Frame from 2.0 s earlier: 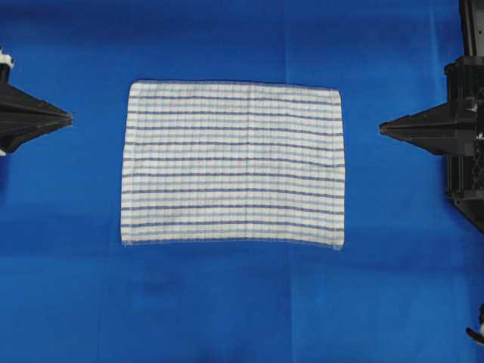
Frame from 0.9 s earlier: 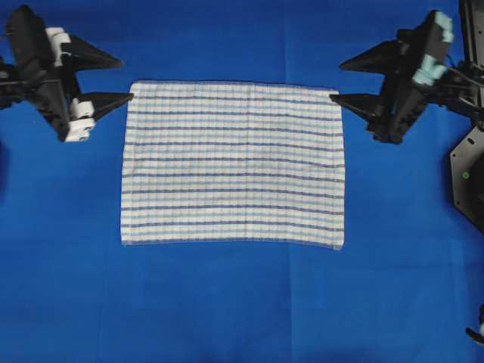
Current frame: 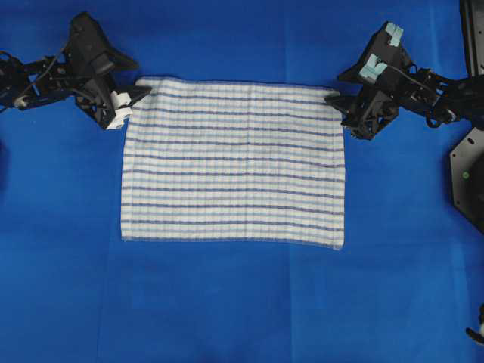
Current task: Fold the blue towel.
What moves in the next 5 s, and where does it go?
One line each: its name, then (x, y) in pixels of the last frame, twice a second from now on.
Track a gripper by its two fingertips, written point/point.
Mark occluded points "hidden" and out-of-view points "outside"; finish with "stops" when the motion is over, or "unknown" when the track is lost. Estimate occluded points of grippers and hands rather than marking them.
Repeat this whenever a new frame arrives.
blue-striped white towel: (233, 162) (234, 160) (234, 162) (234, 164) (234, 171) (234, 186) (234, 198) stops
robot's left gripper: (138, 67)/(152, 93) (147, 86)/(150, 91) (140, 86)/(142, 91) (139, 84)/(142, 89) (134, 136)/(134, 142) (128, 195)/(127, 201) (129, 193)/(127, 210) (130, 172)/(127, 207) (131, 155)/(130, 189) (143, 141)/(145, 173) (146, 144)/(149, 175)
robot's right gripper: (328, 101)/(344, 78) (335, 94)/(337, 91) (334, 88)/(336, 85) (336, 87)/(338, 84) (343, 132)/(344, 129) (344, 180)/(344, 176) (340, 188)/(341, 182) (336, 205)/(340, 163) (335, 194)/(341, 152) (329, 182)/(339, 144) (325, 177)/(336, 146)

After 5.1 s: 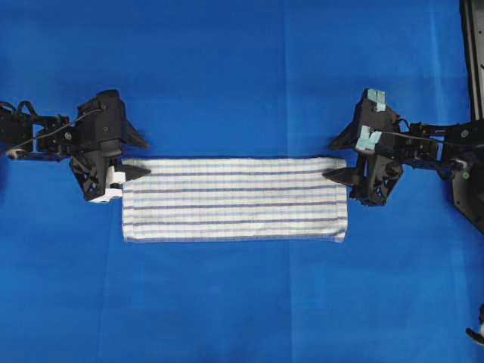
blue-striped white towel: (234, 200) (234, 191) (234, 182) (238, 165) (241, 149) (248, 125) (271, 117) (291, 114) (282, 118) (260, 124) (248, 125)
robot's left gripper: (147, 145)/(150, 174) (148, 161)/(148, 165) (142, 154)/(142, 157) (144, 151)/(145, 155) (168, 175)/(168, 180) (220, 189)/(220, 193) (261, 194)/(261, 199) (298, 200)/(298, 204) (286, 203)/(286, 207) (253, 201)/(254, 204) (248, 197)/(249, 212)
robot's right gripper: (325, 176)/(335, 146) (329, 162)/(330, 160) (329, 156)/(329, 155) (339, 149)/(339, 147) (320, 90)/(321, 88) (291, 37)/(292, 35) (286, 8)/(287, 6) (310, 9)/(311, 7) (280, 7)/(281, 5) (247, 7)/(248, 6) (242, 12)/(243, 10)

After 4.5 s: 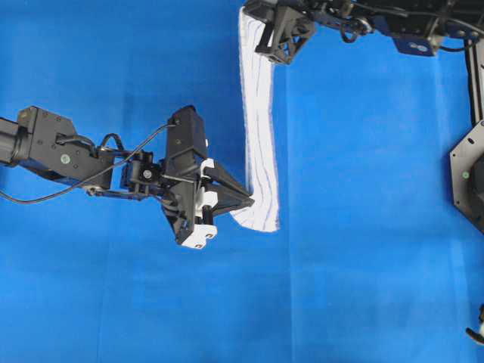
blue-striped white towel: (259, 124) (247, 125) (235, 127) stops
robot's left gripper: (252, 201)/(253, 205) (248, 197)/(250, 213) (244, 193)/(247, 219) (212, 153)/(215, 182) (175, 87)/(183, 114) (156, 90)/(164, 117) (174, 50)/(185, 76) (194, 13)/(208, 34) (199, 18)/(213, 38) (213, 36)/(215, 39) (214, 33)/(216, 36)
robot's right gripper: (246, 8)/(247, 6) (242, 12)/(243, 10) (230, 36)/outside (254, 38)/outside (290, 70)/(309, 31) (306, 105)/(321, 65) (289, 63)/(309, 27) (261, 42)/(283, 11) (260, 47)/(282, 21) (267, 40)/(270, 36) (267, 39)/(270, 35)

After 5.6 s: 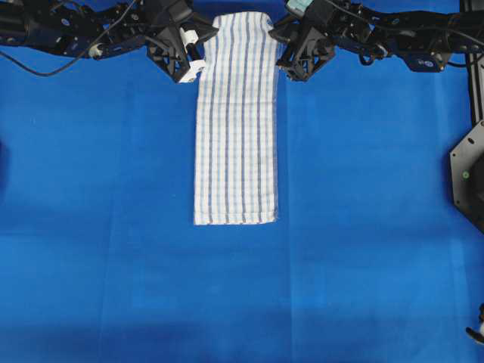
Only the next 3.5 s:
blue-striped white towel: (237, 122) (236, 145) (236, 165) (235, 171) stops
robot's left gripper: (217, 27)/(219, 31) (217, 94)/(218, 99) (211, 168)/(211, 173) (210, 193)/(210, 198) (210, 180)/(209, 209) (205, 170)/(202, 215) (165, 155)/(160, 203) (104, 140)/(97, 188)
robot's right gripper: (272, 34)/(275, 30) (271, 93)/(273, 88) (272, 159)/(274, 154) (272, 175)/(273, 170) (270, 201)/(277, 161) (272, 201)/(278, 157) (319, 172)/(322, 123) (385, 171)/(386, 121)

